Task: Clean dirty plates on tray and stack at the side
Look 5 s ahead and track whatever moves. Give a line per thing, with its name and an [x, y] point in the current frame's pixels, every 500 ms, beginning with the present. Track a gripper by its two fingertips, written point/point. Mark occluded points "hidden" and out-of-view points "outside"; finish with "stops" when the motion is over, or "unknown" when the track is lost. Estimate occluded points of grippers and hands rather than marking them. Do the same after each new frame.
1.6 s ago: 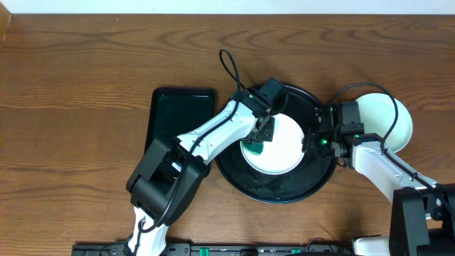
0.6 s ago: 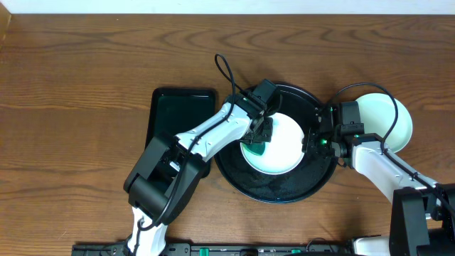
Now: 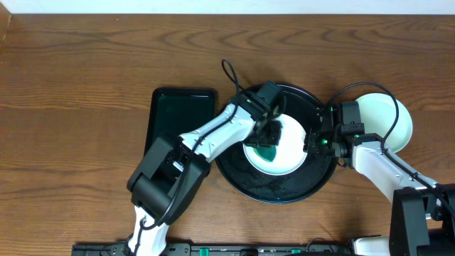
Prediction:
robot's left gripper: [271, 144]/[273, 144] [274, 133]/[275, 134] [261, 135]/[263, 136] [260, 142]/[261, 142] [279, 148]/[281, 148] [270, 132]/[271, 133] [263, 134]/[264, 134] [275, 144]/[276, 144] [270, 149]/[272, 149] [258, 143]/[259, 143] [277, 145]/[278, 145]

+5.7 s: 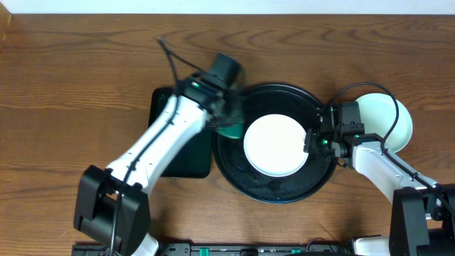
white plate: [276, 145] [276, 145] [276, 145] [276, 145] [276, 145] [276, 145] [276, 144] [273, 137] [252, 117] [230, 102] [204, 98]
green sponge: [230, 123] [179, 133] [171, 145] stops
robot's left gripper: [227, 118]/[228, 117] [170, 132]/[171, 131] [169, 142]/[173, 141] [160, 123]/[180, 119] [109, 110]/[137, 96] stops
robot's right gripper: [306, 141]/[306, 141] [306, 141]/[306, 141] [306, 141]/[306, 141] [306, 141]/[306, 141] [303, 140]/[306, 141] [306, 142]/[307, 142] [306, 142]/[306, 142] [307, 142]/[307, 142] [300, 112]/[300, 112] [257, 101]/[257, 101] [234, 97]/[234, 97]

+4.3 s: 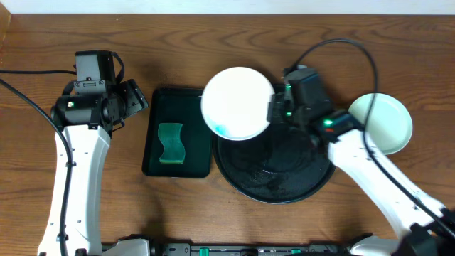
white plate: [238, 103] [213, 99] [190, 95] [186, 96] [189, 95] [183, 92] [185, 91] [187, 89] [189, 91] [194, 97] [196, 103]
robot's right gripper: [272, 101]/[272, 101] [237, 101]/[237, 101] [224, 85]/[224, 85] [218, 81]/[218, 81] [217, 77]/[217, 77] [206, 75]/[206, 75] [195, 77]/[195, 77] [196, 78]/[196, 78] [197, 78]/[197, 78] [199, 85]/[199, 85] [201, 88]/[201, 88]

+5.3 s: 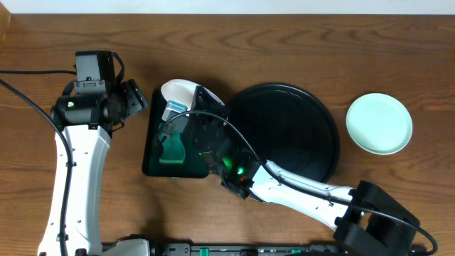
white plate: [193, 102] [196, 105] [198, 109] [200, 112] [193, 95] [199, 99] [250, 82] [342, 90] [387, 104] [385, 124] [390, 123]
robot's right gripper: [201, 88]/[201, 88] [202, 90]/[202, 90] [205, 96]/[205, 96] [205, 93]/[205, 93] [219, 85]/[219, 85] [226, 90]/[226, 90] [292, 74]/[292, 74] [381, 100]/[381, 100] [423, 120]/[423, 120] [418, 143]/[418, 143] [415, 145]/[415, 145]

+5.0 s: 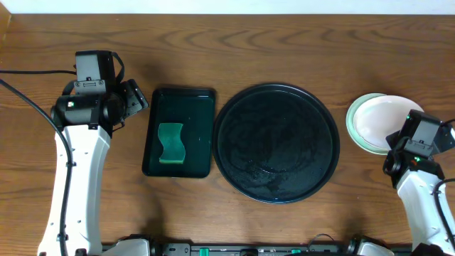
white plate: [390, 123] [385, 124] [382, 124] [379, 124] [380, 124] [380, 124] [380, 124] [377, 124] [372, 124] stops
robot's right gripper: [415, 145]/[415, 145] [409, 146]/[409, 146] [403, 146]/[405, 148] [396, 137]/[404, 150] [367, 120]/[376, 123] [348, 121]/[359, 123] [346, 122]/[349, 122] [345, 122]/[347, 122] [337, 120]/[339, 120] stops

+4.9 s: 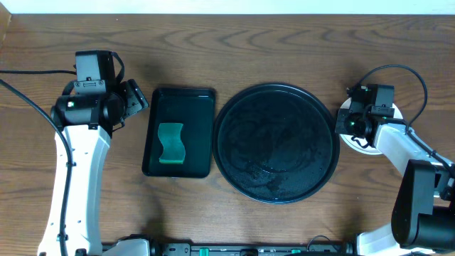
robot's right gripper: [336, 119]/[338, 119] [329, 117]/[339, 119] [330, 106]/[363, 110] [332, 107]/[366, 110] [332, 107]/[366, 110] [332, 107]/[366, 111] [332, 107]/[366, 110] [332, 107]/[366, 111] [336, 110]/[373, 113] [357, 109]/[402, 110] [371, 145]/[424, 144]

